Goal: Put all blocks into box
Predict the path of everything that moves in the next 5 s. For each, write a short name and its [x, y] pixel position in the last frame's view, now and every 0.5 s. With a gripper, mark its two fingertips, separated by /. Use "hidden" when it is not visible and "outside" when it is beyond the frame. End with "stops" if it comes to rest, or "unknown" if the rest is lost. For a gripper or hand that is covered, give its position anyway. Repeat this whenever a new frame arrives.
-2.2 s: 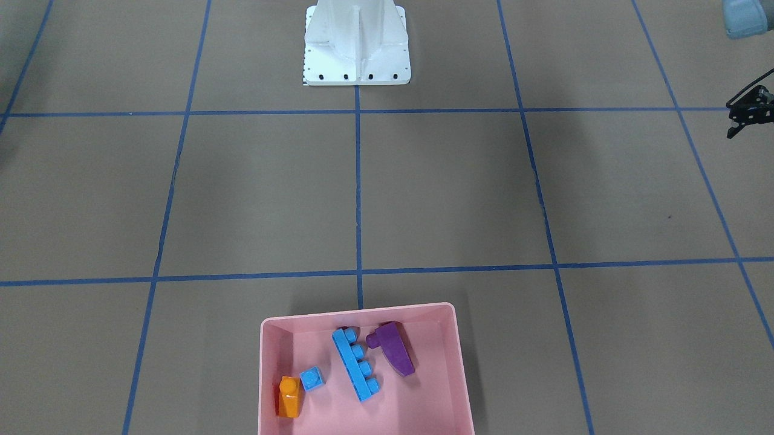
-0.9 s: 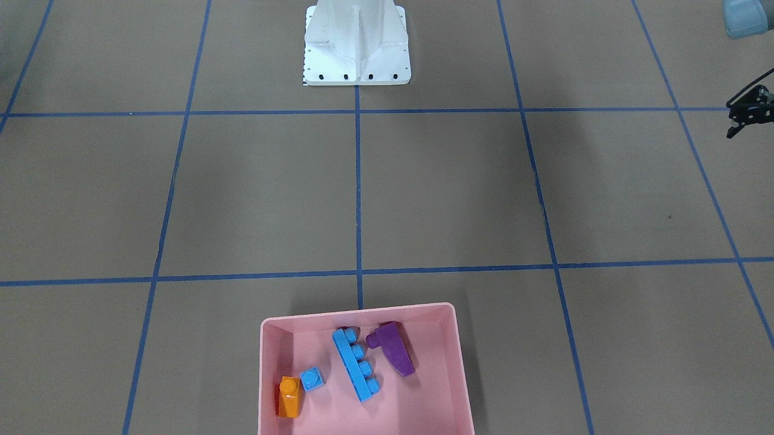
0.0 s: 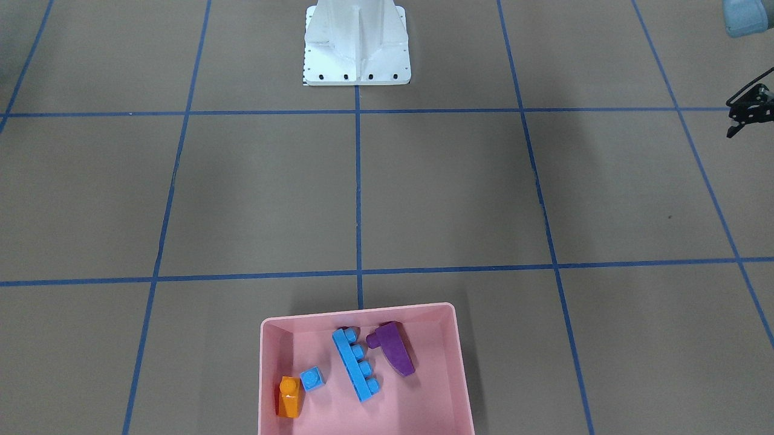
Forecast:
green block: hidden hidden hidden hidden hidden [128, 249] [205, 306] [279, 359] [302, 369] [324, 379] [331, 382]
robot's right gripper: outside outside outside outside [42, 200]/[22, 210] [156, 249]/[133, 256] [243, 299]/[219, 305] [292, 349]/[268, 356] [326, 379]/[304, 387] [343, 376]/[319, 384] [360, 368]/[306, 384]

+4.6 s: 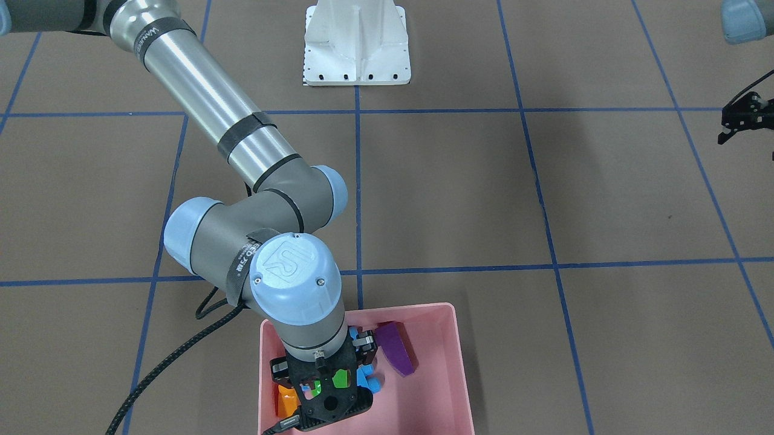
robot's left gripper: [772, 158]/[722, 142] [772, 158]/[722, 142] outside/[731, 139] outside outside outside stops
robot's right gripper: [348, 374]/[315, 384] [362, 366]/[306, 382] [354, 331]/[289, 343] [239, 285]/[170, 302] [108, 218]/[41, 233] outside outside outside outside outside outside

